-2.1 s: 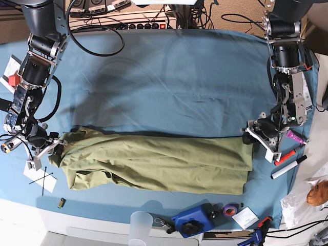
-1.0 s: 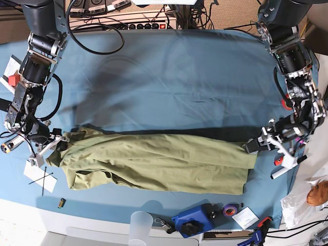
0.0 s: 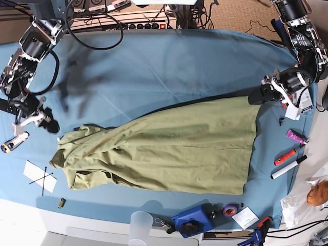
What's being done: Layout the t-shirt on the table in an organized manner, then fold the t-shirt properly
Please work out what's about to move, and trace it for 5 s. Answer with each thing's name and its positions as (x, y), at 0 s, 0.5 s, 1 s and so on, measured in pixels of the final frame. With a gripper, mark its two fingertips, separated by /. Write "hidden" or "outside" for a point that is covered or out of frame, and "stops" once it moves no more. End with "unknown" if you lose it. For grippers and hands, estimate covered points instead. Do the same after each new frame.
olive green t-shirt: (171, 151) (171, 151) (171, 151) (170, 150) (170, 150) (169, 150) (161, 144) (154, 133) (151, 111) (154, 102) (153, 108)
robot's left gripper: (254, 106)/(253, 106) (254, 106)/(253, 106) (254, 106)/(253, 106) (254, 106)/(253, 106) (254, 106)/(253, 106) (254, 106)/(253, 106) (251, 100)/(250, 100) (257, 89)/(256, 89) (265, 70)/(264, 70) (267, 57)/(266, 56) (270, 73)/(269, 73)
robot's right gripper: (61, 128)/(58, 126) (60, 157)/(51, 155) (63, 154)/(53, 152) (76, 131)/(68, 128) (75, 132)/(72, 131) (80, 131)/(80, 131) (59, 111)/(59, 111) (51, 87)/(50, 87) (48, 49)/(48, 49) (55, 36)/(55, 36) (52, 49)/(52, 49)

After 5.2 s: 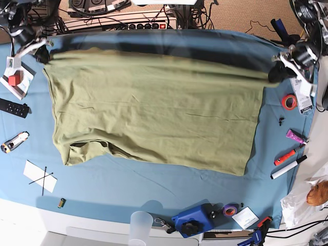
olive green t-shirt: (153, 110) (154, 118) (153, 113) (152, 114) (152, 123) (152, 127) stops
robot's left gripper: (275, 84)/(274, 84) (280, 97)/(279, 97) (272, 87)/(271, 87) (270, 81)/(269, 81) (278, 105)/(277, 105) (260, 116)/(259, 116) (263, 128)/(261, 128) (258, 126)/(257, 126) (260, 128)/(249, 128) (258, 119)/(247, 118) (265, 108)/(254, 108)
robot's right gripper: (49, 58)/(49, 58) (55, 74)/(54, 74) (40, 70)/(39, 70) (37, 69)/(36, 69) (38, 91)/(37, 91) (41, 107)/(40, 107) (45, 111)/(45, 111) (46, 116)/(45, 116) (54, 112)/(48, 112) (45, 115)/(40, 114) (31, 98)/(26, 96)

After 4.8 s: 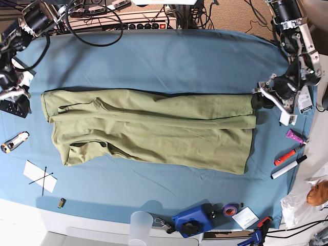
olive green t-shirt: (151, 129) (151, 129) (151, 129) (151, 129) (151, 129) (151, 129) (151, 129) (152, 129) (151, 127) (153, 120) (156, 110)
robot's left gripper: (265, 110)/(255, 110) (265, 107)/(255, 107) (264, 107)/(254, 107) (264, 107)/(254, 107) (264, 106)/(254, 107) (264, 105)/(254, 106) (258, 110)/(250, 112) (247, 107)/(244, 108) (246, 104)/(245, 105) (255, 97)/(254, 98) (262, 84)/(262, 85)
robot's right gripper: (31, 108)/(26, 106) (35, 87)/(31, 85) (54, 96)/(50, 94) (46, 92)/(43, 88) (48, 100)/(44, 95) (53, 103)/(49, 98) (55, 103)/(50, 97) (55, 100)/(54, 99) (49, 105)/(49, 105) (48, 89)/(47, 89) (47, 73)/(46, 72)

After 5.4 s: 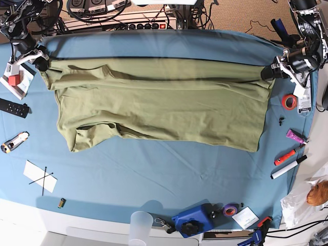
robot's left gripper: (267, 78)/(266, 79) (268, 79)/(262, 80) (274, 83)/(265, 82) (294, 118)/(283, 118) (297, 125)/(287, 125) (297, 125)/(287, 125) (289, 124)/(279, 124) (273, 149)/(261, 148) (261, 143)/(251, 144) (245, 146)/(244, 146) (253, 140)/(253, 140)
robot's right gripper: (48, 66)/(47, 65) (49, 66)/(45, 64) (27, 72)/(23, 70) (18, 98)/(14, 96) (67, 142)/(61, 142) (93, 133)/(87, 131) (89, 131)/(83, 129) (88, 131)/(83, 129) (88, 130)/(83, 128) (86, 128)/(86, 127) (82, 134)/(82, 134)

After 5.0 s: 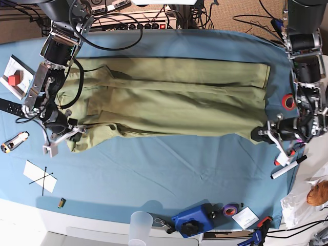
olive green t-shirt: (156, 98) (155, 97) (152, 91) (150, 89) (148, 85) (147, 81) (152, 81) (152, 81) (158, 81) (171, 82) (174, 82)
robot's left gripper: (253, 140)/(253, 140) (250, 136)/(250, 136) (250, 127)/(249, 127) (260, 118)/(259, 118) (259, 108)/(258, 108) (259, 108)/(258, 108) (262, 105)/(256, 103) (263, 97)/(256, 96) (253, 95)/(249, 96) (269, 96)/(269, 96) (283, 105)/(282, 105)
robot's right gripper: (82, 134)/(82, 134) (78, 132)/(77, 131) (59, 122)/(58, 122) (47, 111)/(46, 111) (38, 90)/(38, 90) (34, 71)/(34, 71) (37, 71)/(31, 70) (36, 76)/(28, 74) (35, 77)/(28, 75) (34, 79)/(26, 77) (34, 79)/(26, 78)

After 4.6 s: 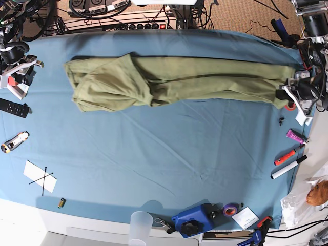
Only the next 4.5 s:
olive green t-shirt: (174, 82) (173, 82) (161, 83) (154, 83) (150, 82) stops
robot's left gripper: (280, 99)/(279, 99) (275, 104)/(275, 104) (243, 109)/(242, 108) (220, 114)/(218, 114) (177, 103)/(176, 102) (166, 99)/(154, 90) (195, 112)/(184, 106) (186, 78)/(185, 77) (163, 82)/(162, 81) (152, 89)/(152, 88)

